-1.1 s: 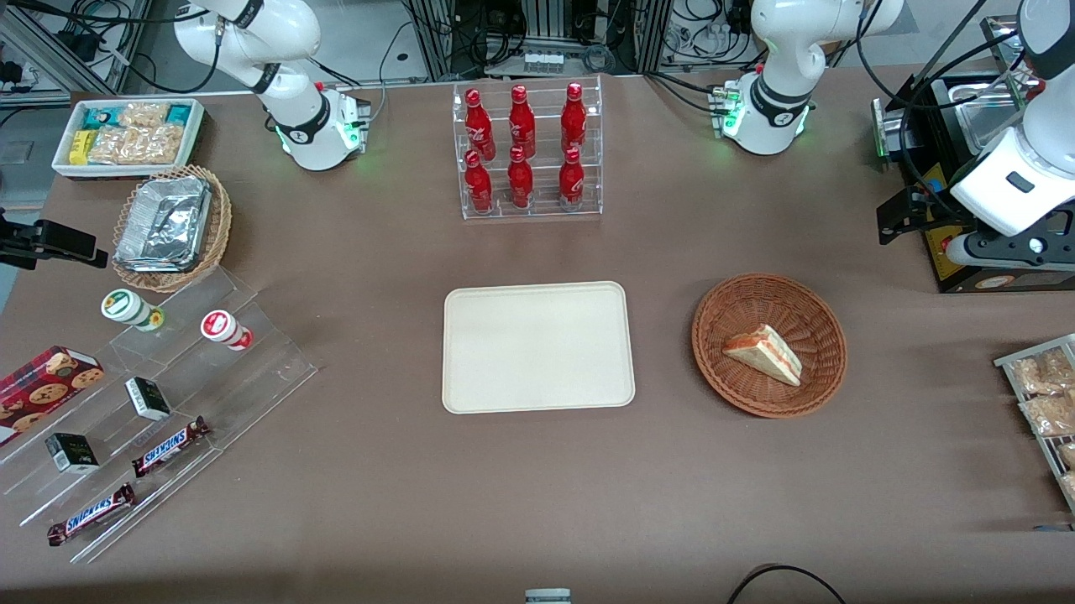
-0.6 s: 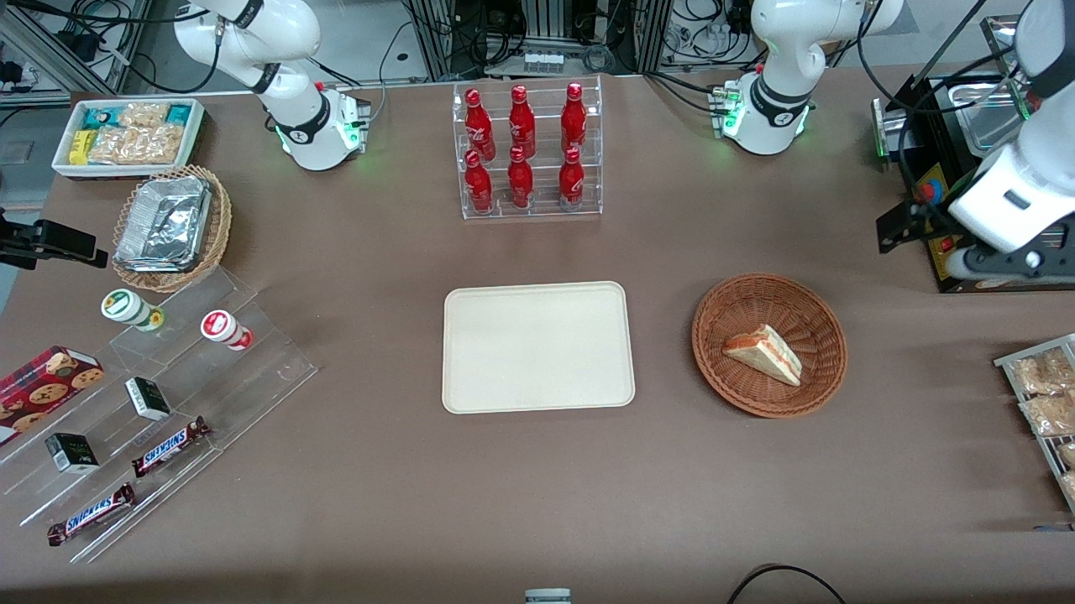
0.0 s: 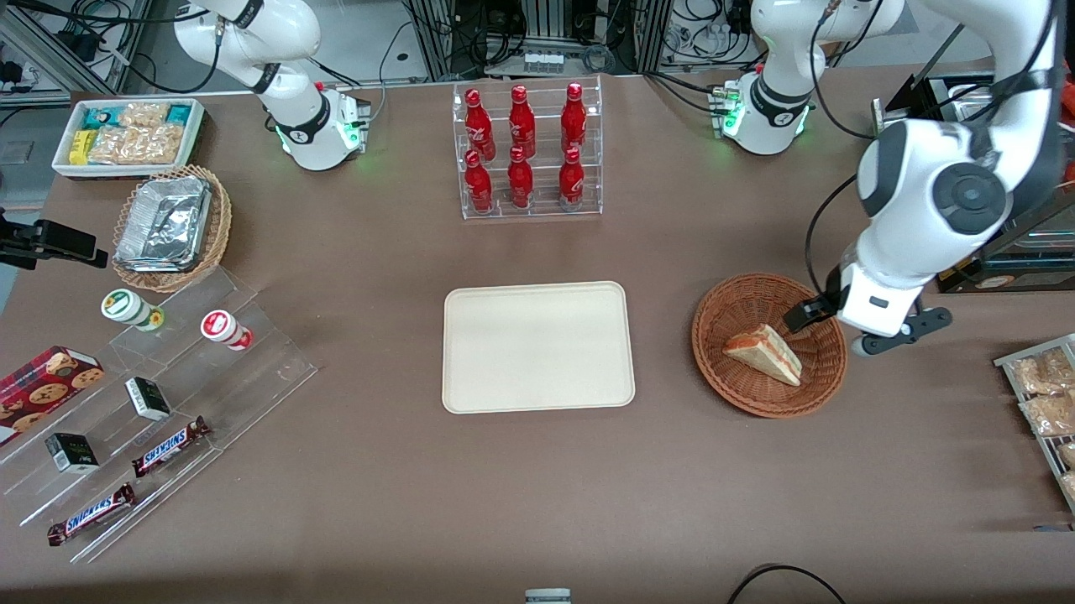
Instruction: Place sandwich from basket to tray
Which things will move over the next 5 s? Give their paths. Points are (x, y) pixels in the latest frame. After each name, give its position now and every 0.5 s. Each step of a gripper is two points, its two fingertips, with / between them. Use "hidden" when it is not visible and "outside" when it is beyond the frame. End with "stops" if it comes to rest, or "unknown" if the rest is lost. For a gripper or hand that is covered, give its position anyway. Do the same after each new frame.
triangular sandwich: (764, 352) (764, 352) (764, 352) (764, 352) (760, 352) (755, 352) (718, 352) (612, 351) (582, 348) (551, 345) (536, 344)
gripper: (795, 328)/(843, 308) (770, 347)/(803, 318) (745, 354)/(773, 323) (743, 354)/(770, 324) (749, 351)/(763, 334) (755, 350)/(762, 342) (716, 331)/(723, 326) (598, 320)/(605, 318) (534, 315)/(541, 316) (534, 321)/(541, 321) (519, 317)/(548, 321)

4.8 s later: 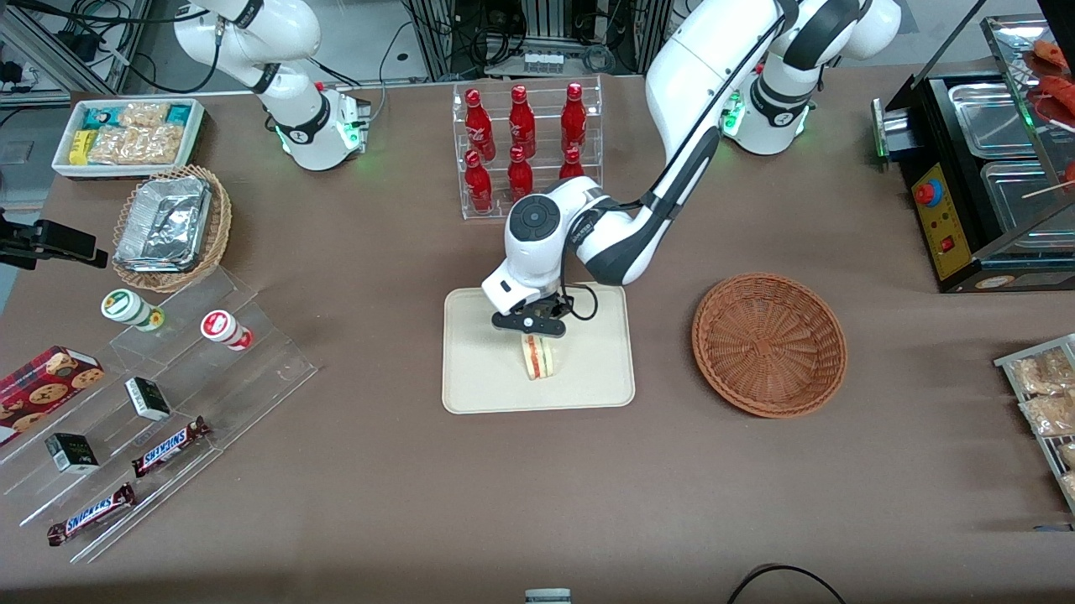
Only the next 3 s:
gripper: (529, 318)/(542, 320) (507, 318)/(552, 324) (573, 319)/(630, 312) (722, 306)/(785, 298) (855, 258)/(926, 260) (904, 251)/(977, 254) (903, 253)/(975, 256)

